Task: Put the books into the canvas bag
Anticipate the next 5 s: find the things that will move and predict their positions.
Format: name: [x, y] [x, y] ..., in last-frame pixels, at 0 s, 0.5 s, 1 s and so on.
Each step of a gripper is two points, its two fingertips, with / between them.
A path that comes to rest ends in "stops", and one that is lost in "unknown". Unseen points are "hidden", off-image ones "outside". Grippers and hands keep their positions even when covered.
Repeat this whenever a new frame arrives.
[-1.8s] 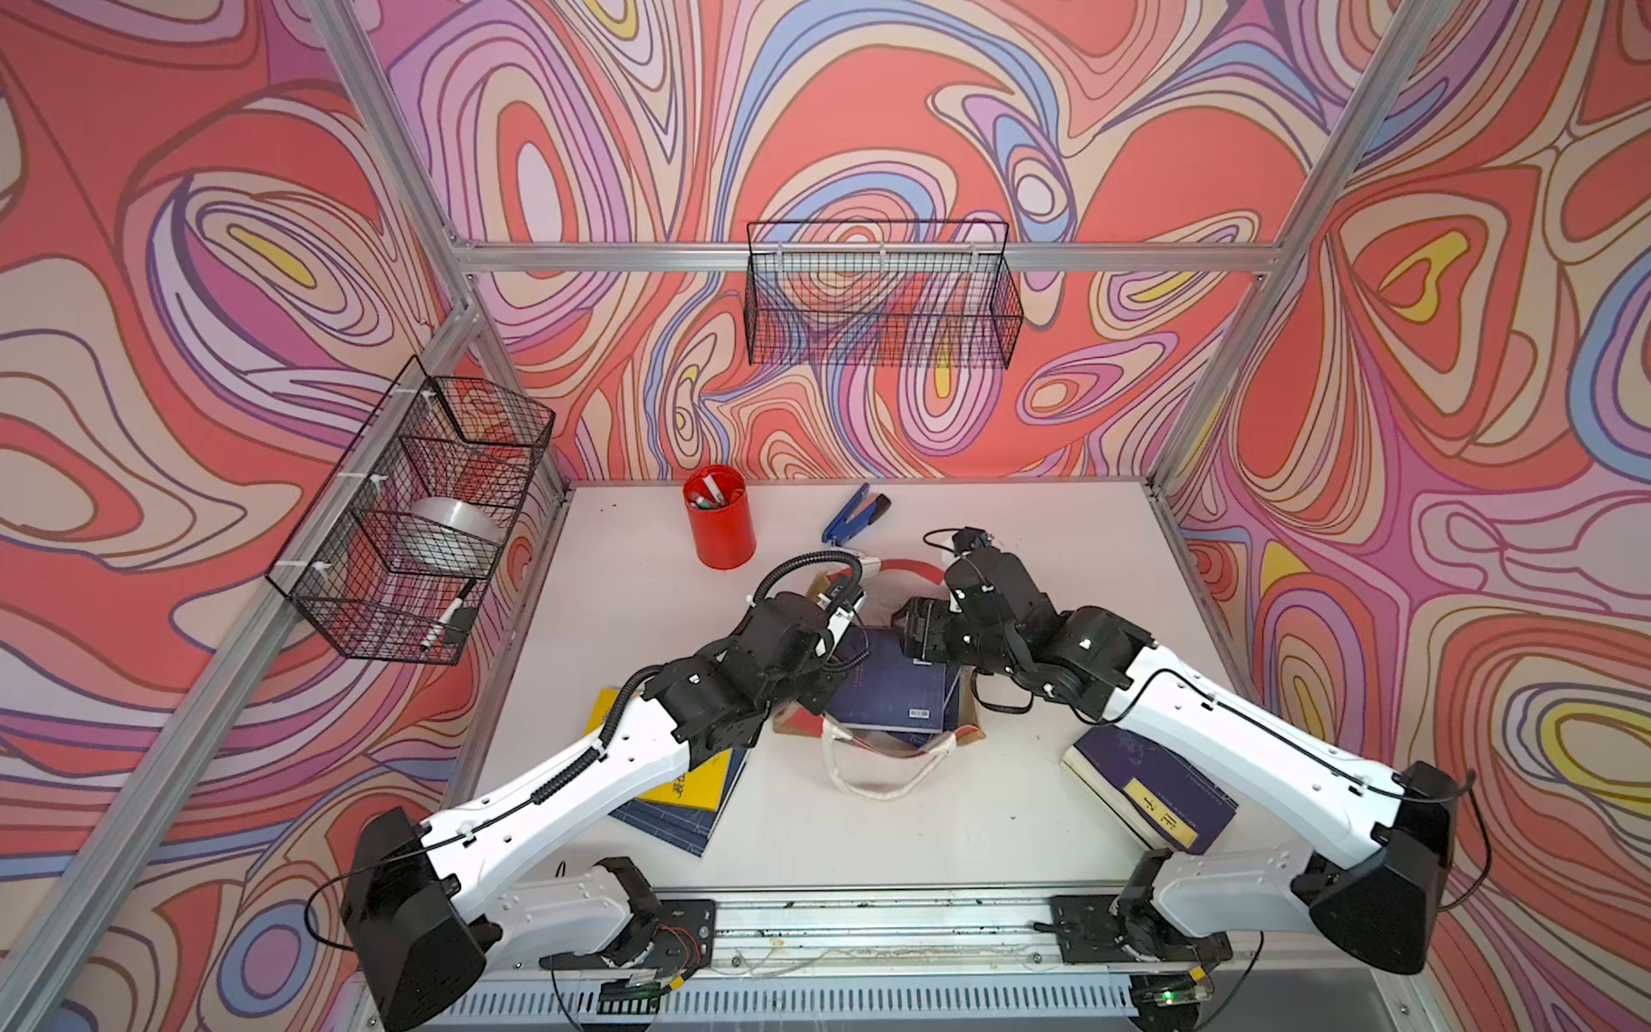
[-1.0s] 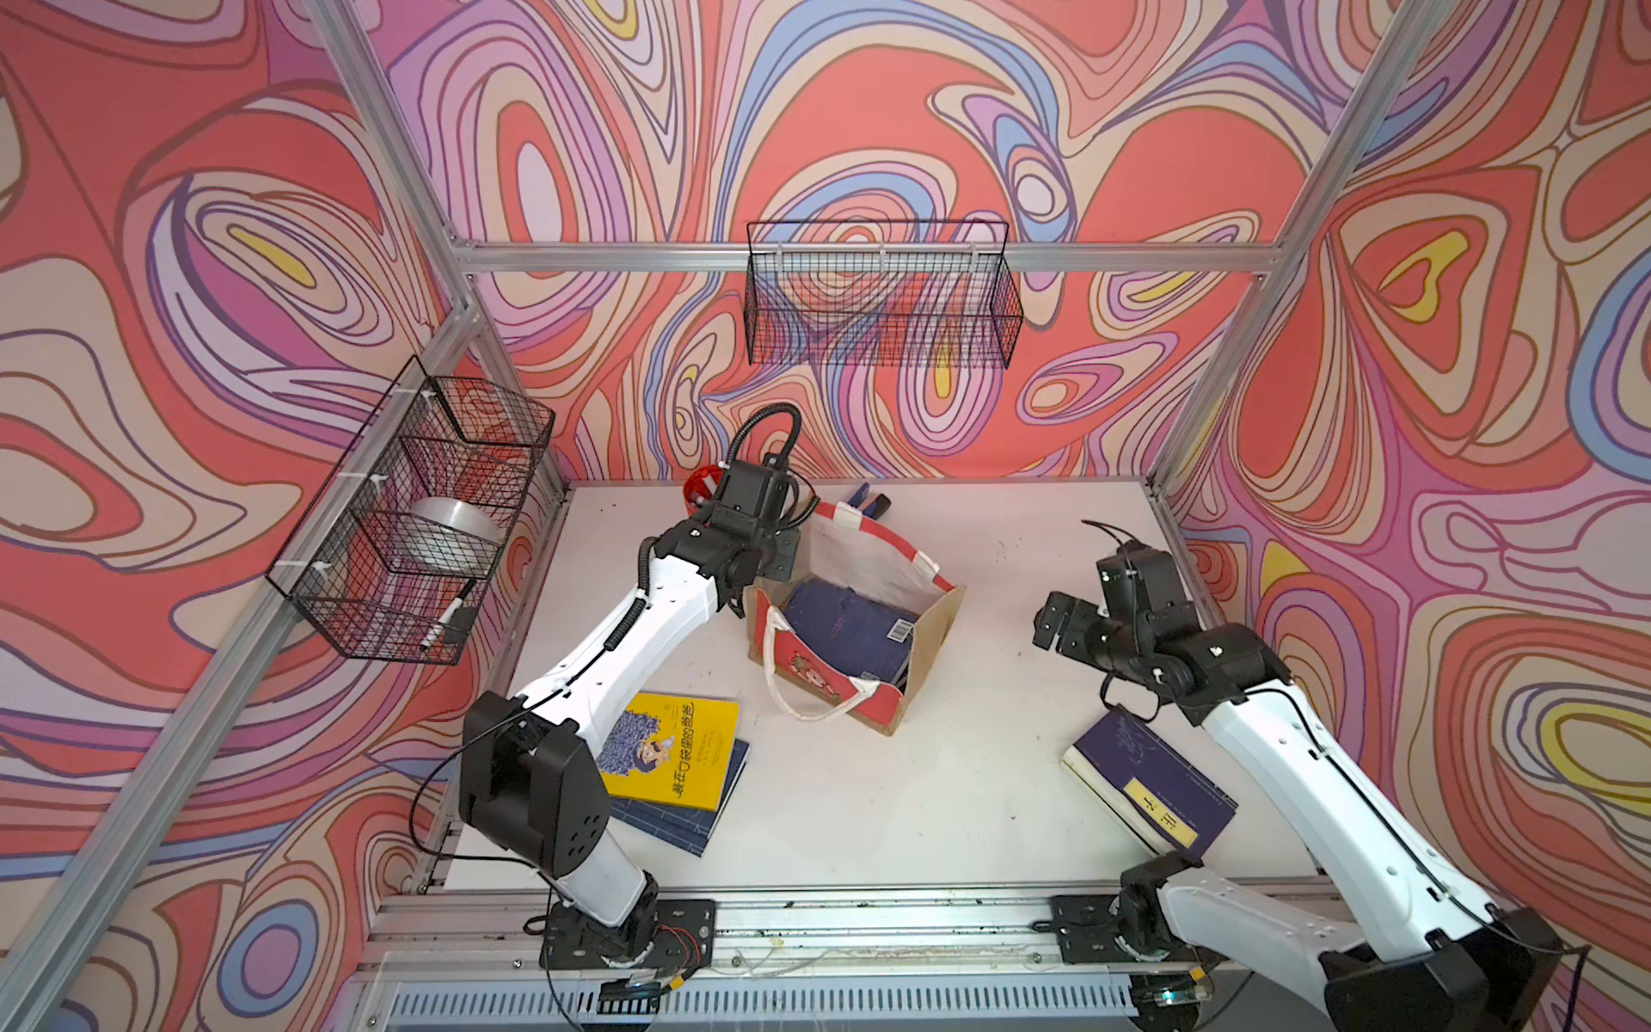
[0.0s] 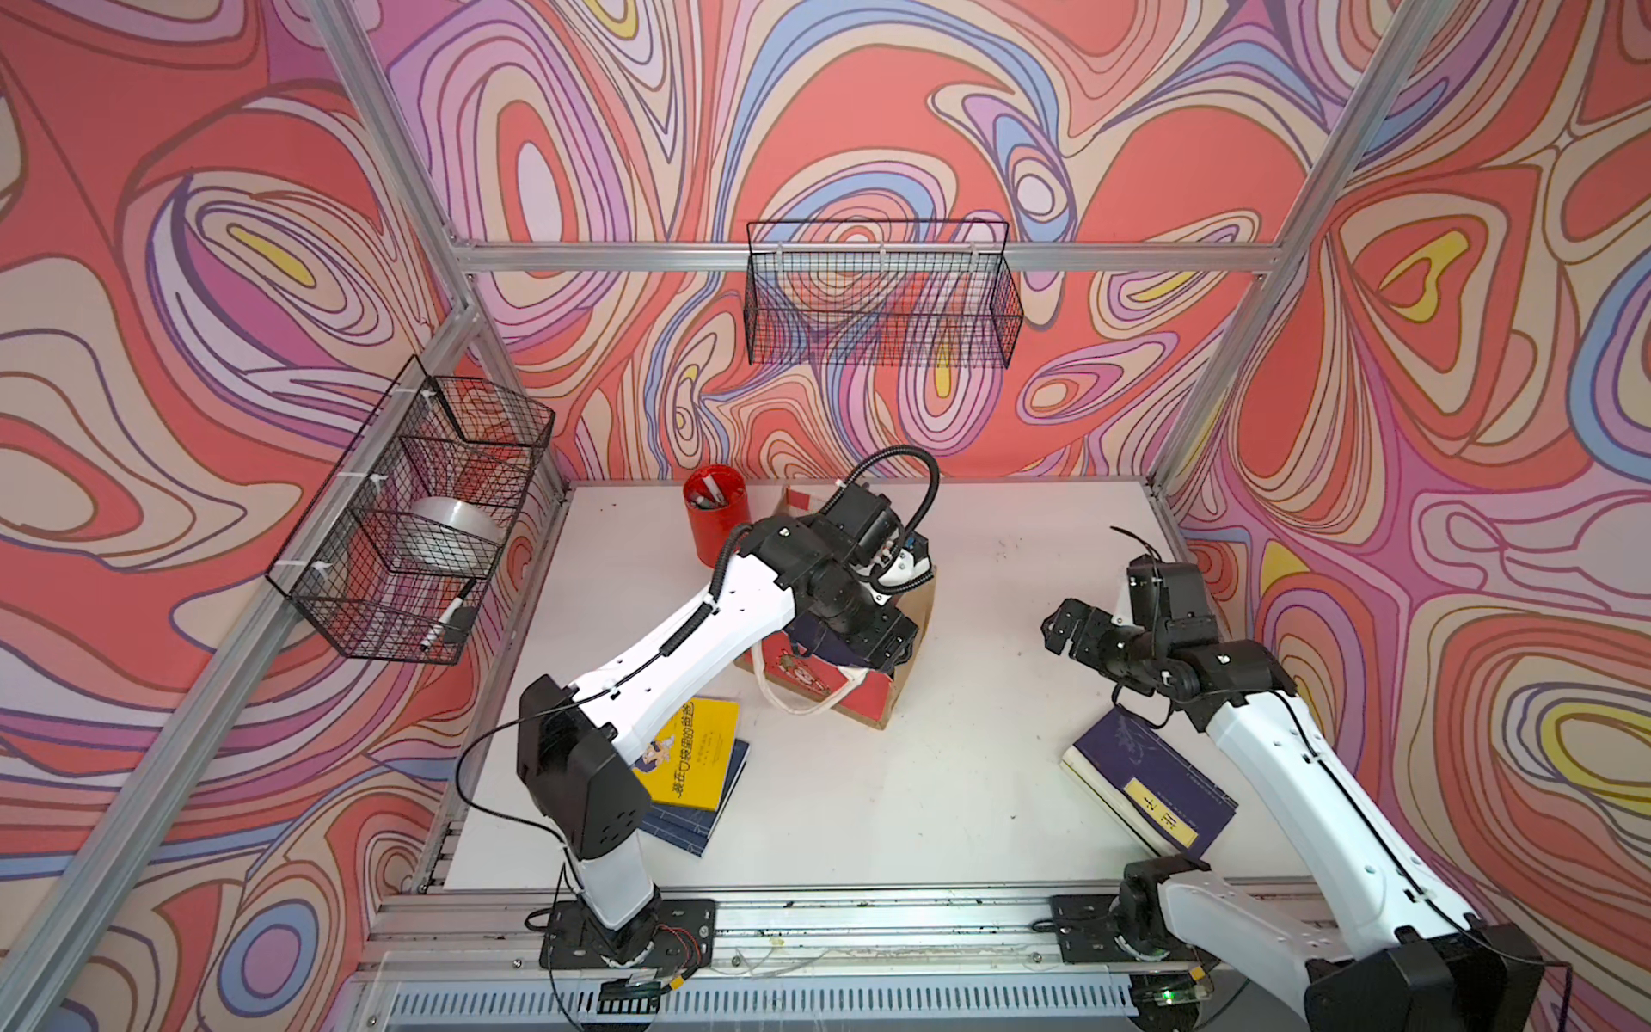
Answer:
robot's left gripper: [866, 625]/[908, 658] [880, 607]/[881, 607] [875, 610]/[876, 611] [876, 556]/[925, 596] [973, 623]/[1013, 658] [1043, 714]/[1084, 741] [1057, 730]/[1095, 748] [1077, 754]/[1093, 762] stops
robot's right gripper: [1045, 625]/[1106, 655] [1054, 626]/[1115, 656] [1064, 643]/[1126, 676] [1134, 704]/[1197, 766] [1151, 675]/[1210, 743] [1244, 637]/[1302, 711] [1230, 619]/[1289, 690] [1218, 608]/[1274, 676] [1216, 602]/[1271, 670] [1212, 604]/[1266, 670] [1200, 638]/[1260, 703]

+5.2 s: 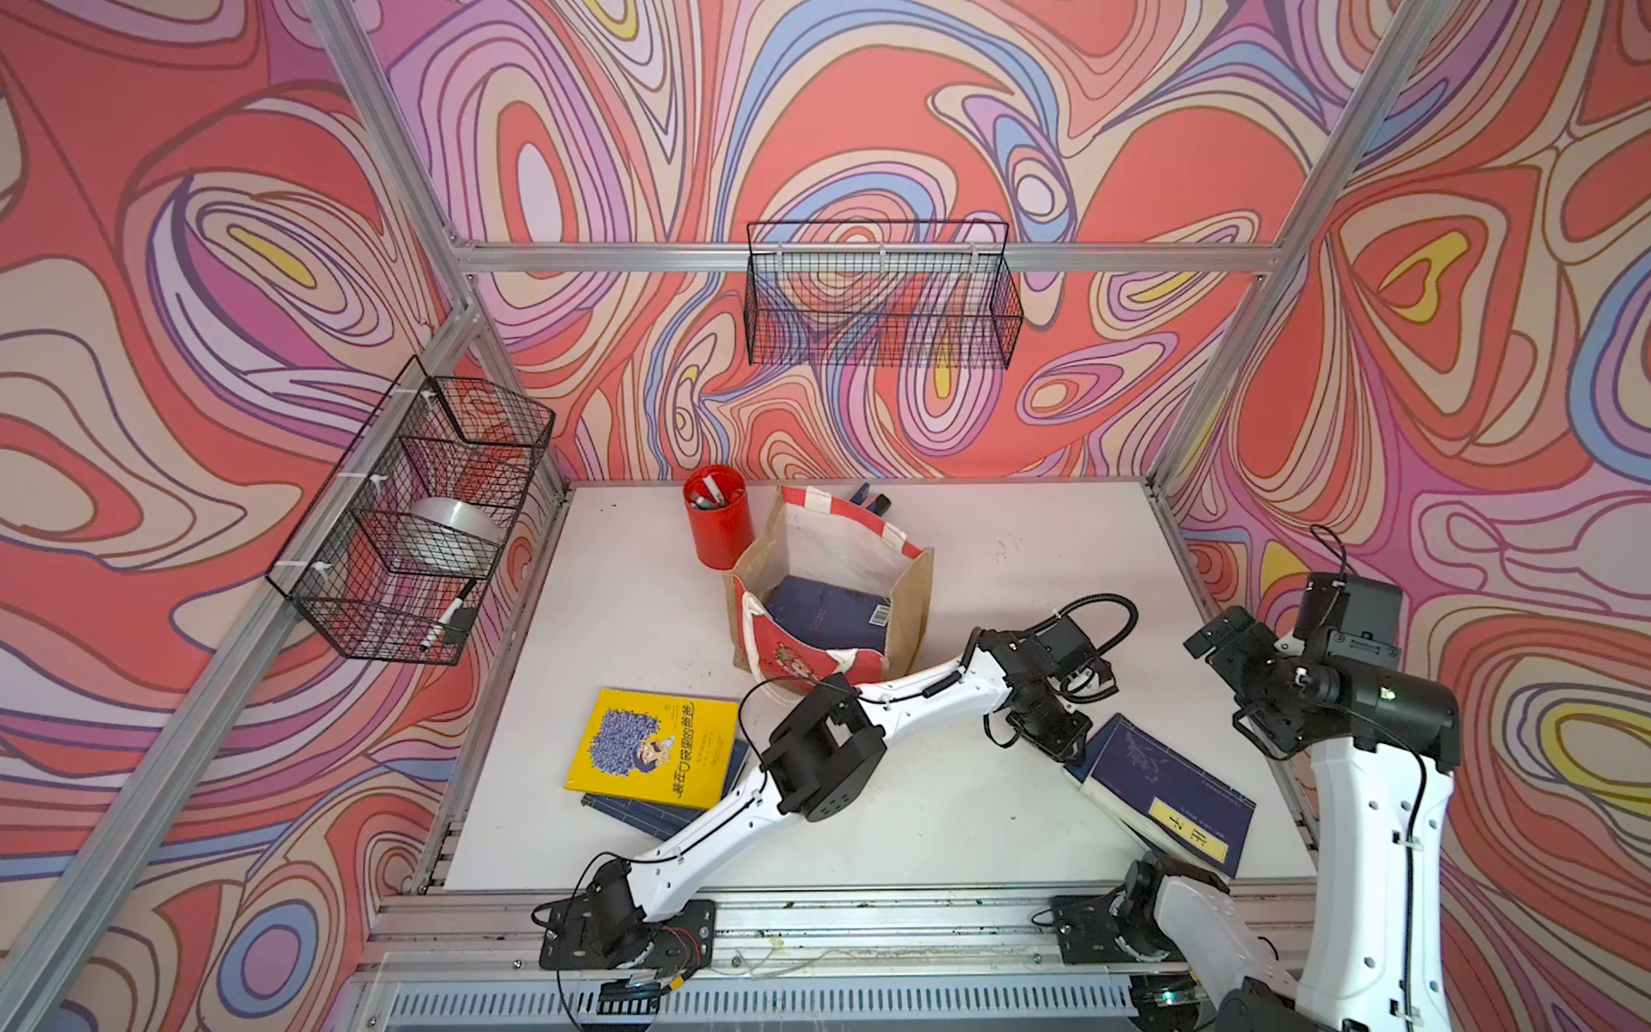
thick dark purple book: [1169, 795] [1171, 797] [1171, 797] [1171, 797] [1171, 797] [1171, 797] [1162, 788] [1138, 764] stops
robot's left gripper: [1074, 759]/[1083, 765] [1082, 766]/[1082, 766] [1070, 760]/[1071, 760] [1026, 719]/[1026, 719] [991, 620]/[1018, 632] [984, 621]/[1014, 632] stops
robot's right gripper: [1199, 639]/[1259, 704] [1198, 642]/[1258, 706] [1198, 674]/[1267, 737] [1219, 724]/[1290, 793] [1199, 793]/[1244, 867] [1157, 784]/[1194, 850] [1119, 757]/[1160, 817] [1074, 725]/[1120, 779] [1135, 684]/[1177, 743] [1258, 759]/[1278, 830] [1211, 790]/[1217, 861]

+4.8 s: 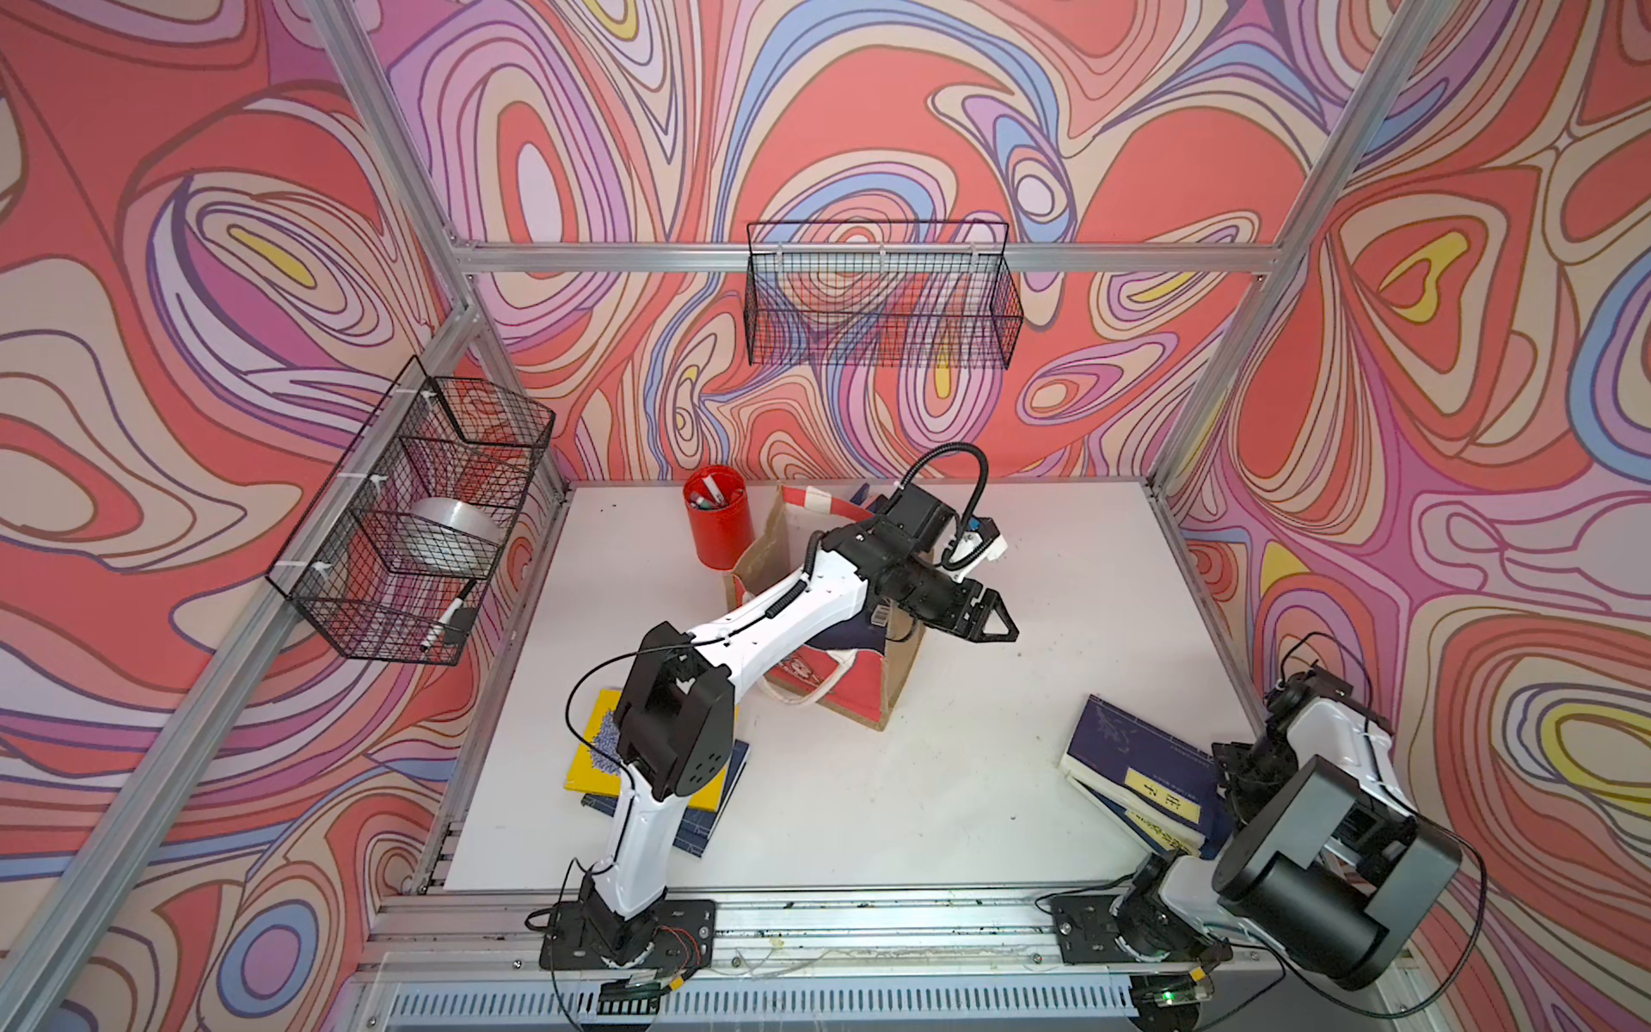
thick dark purple book: [1140, 766] [1114, 748] [1079, 734] [1066, 730] [1066, 732] [1067, 731] [1065, 730] stops
blue book with yellow label: [1153, 789] [1137, 782] [1111, 757] [1099, 743] stops
robot's left gripper: [984, 627]/[1016, 637] [982, 631]/[1014, 640] [978, 636]/[1010, 645] [980, 731]/[1015, 738] [995, 717]/[1037, 731] [974, 736]/[1019, 747] [989, 733]/[1030, 732] [969, 737]/[1011, 736] [989, 732]/[1024, 728] [993, 727]/[1003, 725] [994, 719]/[1023, 714]
robot's right gripper: [1226, 790]/[1243, 859] [1207, 773]/[1215, 844] [1141, 655]/[1157, 717] [1121, 642]/[1159, 697] [1089, 679]/[1126, 731] [1087, 681]/[1125, 733] [1080, 683]/[1119, 734] stops

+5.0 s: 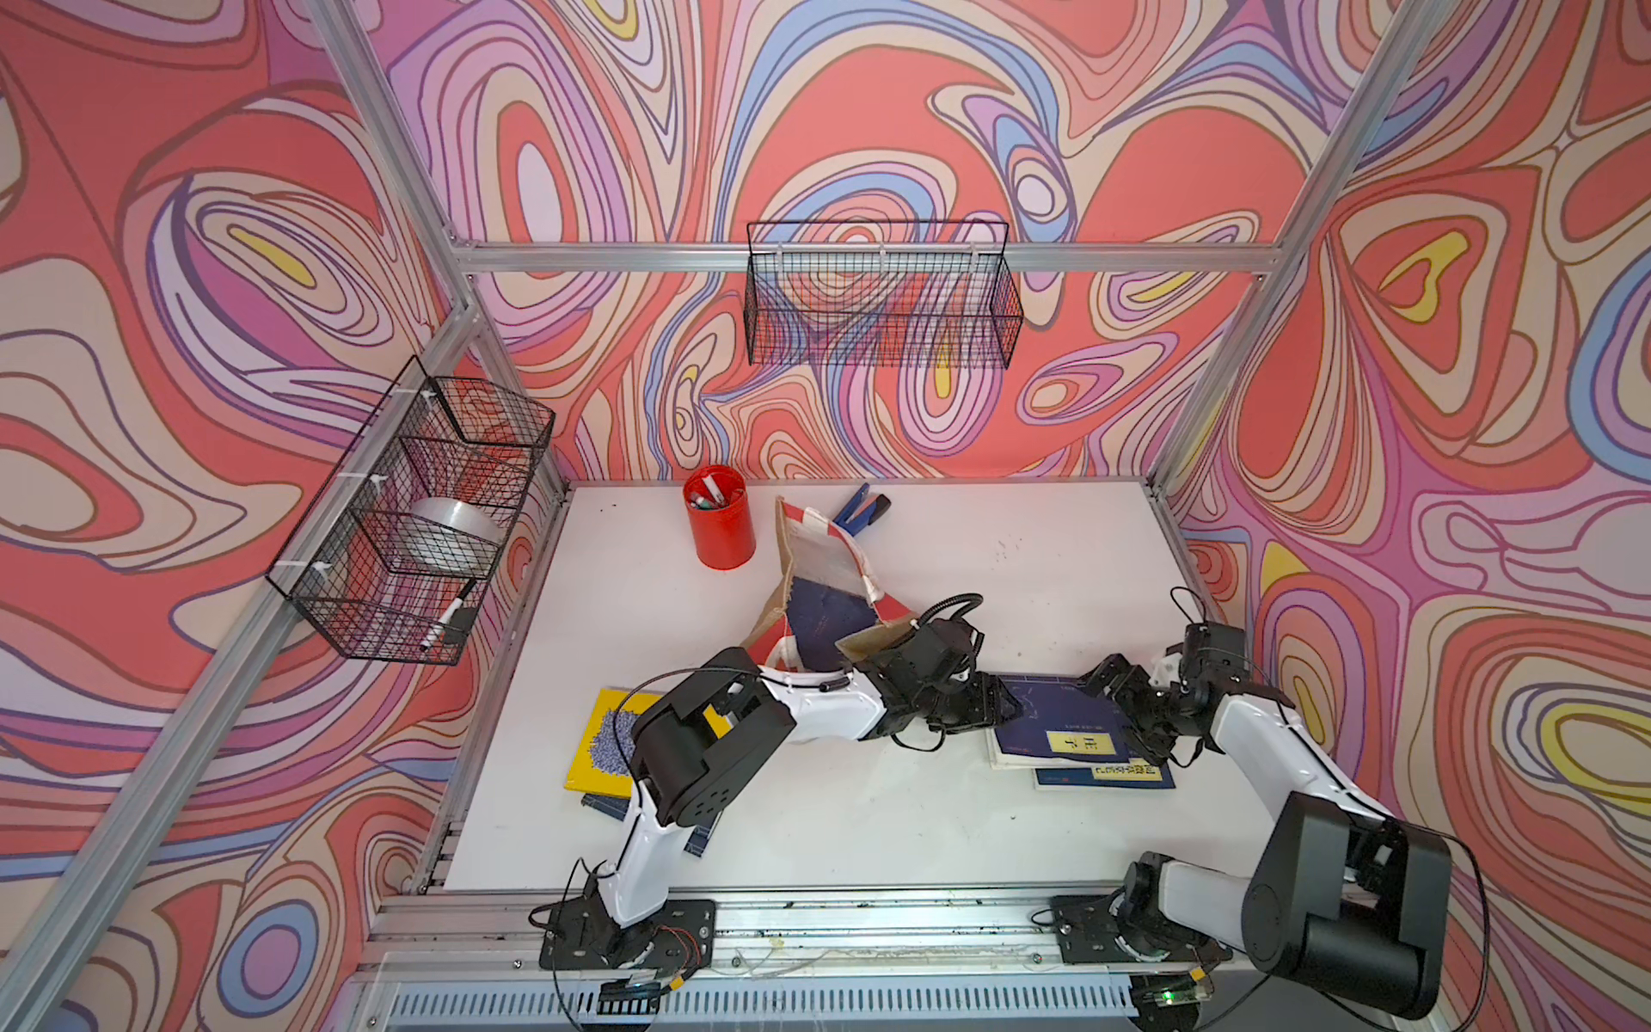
thick dark purple book: [1055, 722] [1050, 720] [1048, 718] [1051, 714] [1058, 707] [1064, 702] [1064, 698] [992, 643] [859, 542] [836, 577] [832, 604]
robot's left gripper: [995, 718]/[1023, 713] [971, 727]/[1003, 721] [984, 724]/[1010, 717] [998, 703]/[1011, 700] [1005, 700]/[1030, 693] [1034, 690]/[1055, 685] [1023, 692]/[1026, 691] [1048, 636]/[1052, 637] [855, 539]/[861, 541] [786, 578]/[792, 581] [815, 585]/[820, 587]
robot's right gripper: [1074, 684]/[1115, 734] [1069, 682]/[1109, 731] [1067, 682]/[1106, 731] [1064, 682]/[1105, 730] [1063, 682]/[1104, 729] [1059, 680]/[1099, 727] [1058, 680]/[1098, 726] [1094, 602]/[1138, 644] [1033, 571]/[1079, 597] [855, 616]/[917, 619] [907, 632]/[913, 632]

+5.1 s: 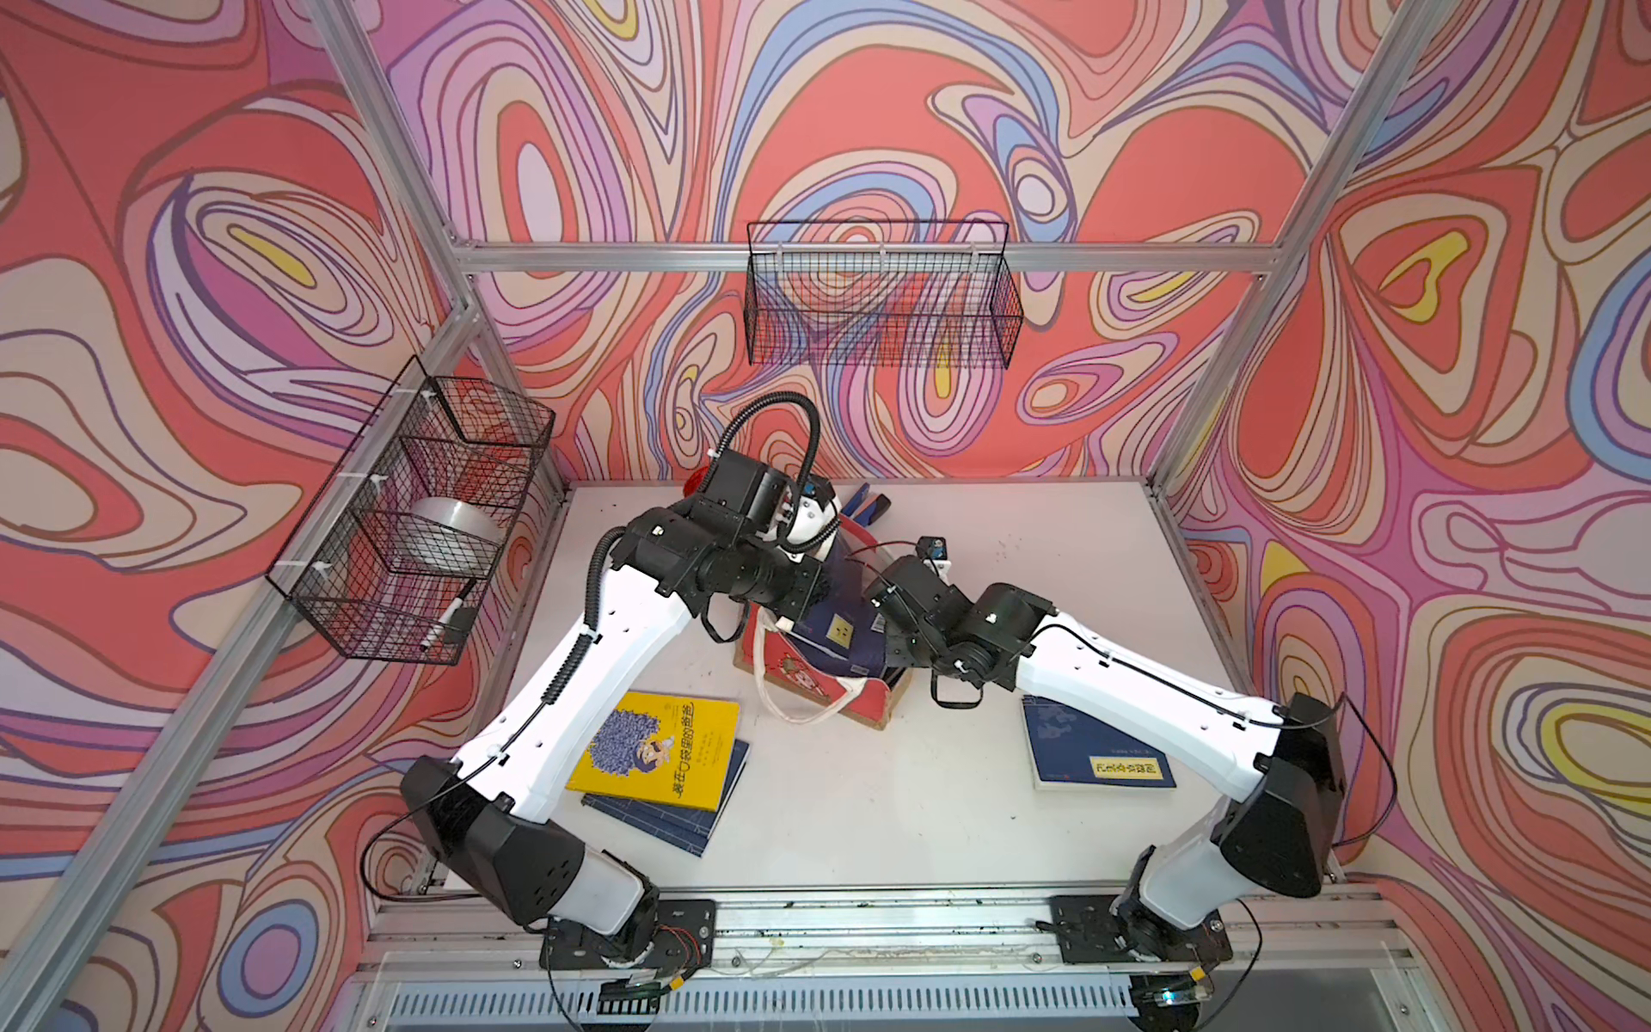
blue book with yellow label: [1099, 743] [1099, 743] [1099, 743] [1099, 743] [1099, 743] [1099, 743] [1098, 743] [1094, 743] [1077, 737] stops
robot's left gripper: [823, 591]/[828, 593] [861, 615]/[870, 618] [783, 573]/[828, 583] [799, 531]/[855, 553] [974, 664]/[1022, 701] [1007, 723]/[1062, 746] [1014, 722]/[1071, 742] [1002, 728]/[1058, 741] [997, 728]/[1049, 729] [999, 729]/[1039, 726] [1010, 719]/[1045, 716]
robot's right gripper: [911, 631]/[913, 631] [909, 630]/[911, 630] [903, 624]/[905, 624] [909, 584]/[971, 594] [1143, 669]/[1190, 729] [1151, 695]/[1177, 760] [1169, 712]/[1201, 778] [1130, 688]/[1159, 749] [1105, 683]/[1134, 742] stops

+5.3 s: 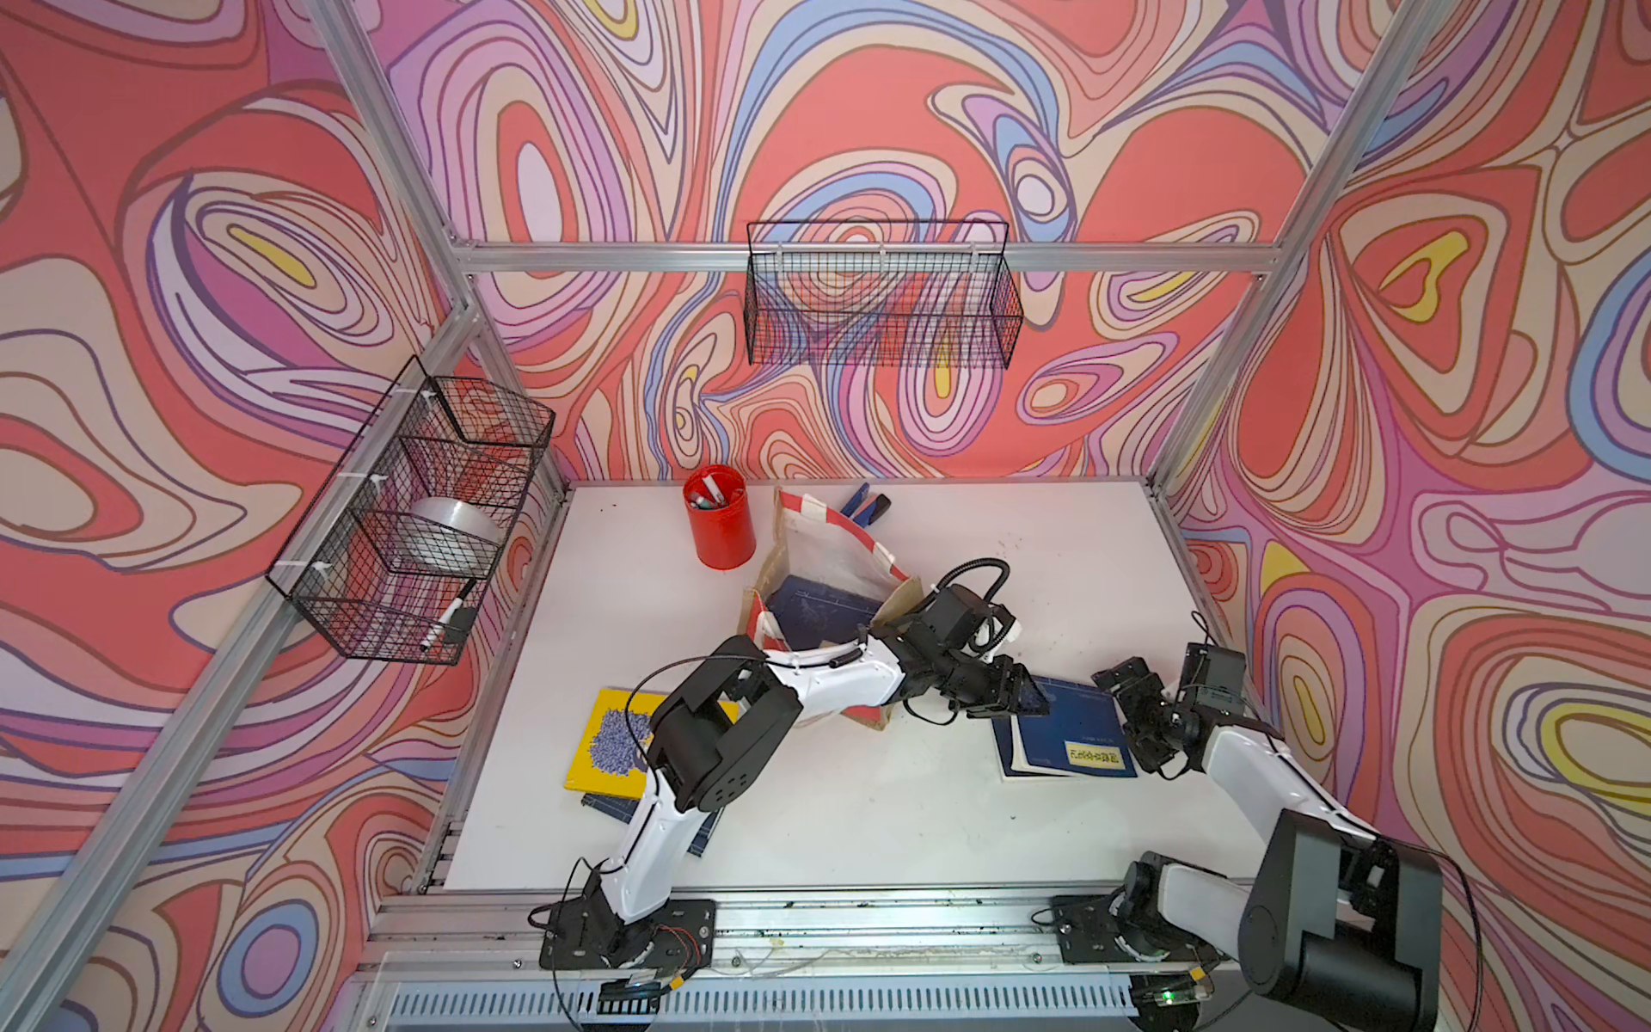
blue book with yellow label: [1071, 725] [1067, 719] [1005, 609] [861, 565] [811, 597] [835, 618] stops
robot's left gripper: [1025, 715]/[1049, 712] [1045, 707]/[1047, 707] [1025, 633]/[1029, 634] [799, 540]/[803, 542] [785, 579]/[789, 581] [824, 598]/[828, 599] [828, 603]/[850, 609] [794, 535]/[837, 547] [947, 646]/[996, 689] [974, 707]/[1030, 741] [968, 726]/[1027, 745]
robot's right gripper: [1094, 678]/[1123, 736] [1089, 681]/[1117, 739] [1142, 602]/[1184, 657] [1103, 566]/[1150, 605] [913, 594]/[963, 592] [867, 618]/[919, 604] [890, 619]/[948, 604] [937, 631]/[1001, 625] [1082, 655]/[1130, 698] [1088, 684]/[1132, 735] [1079, 692]/[1119, 745]

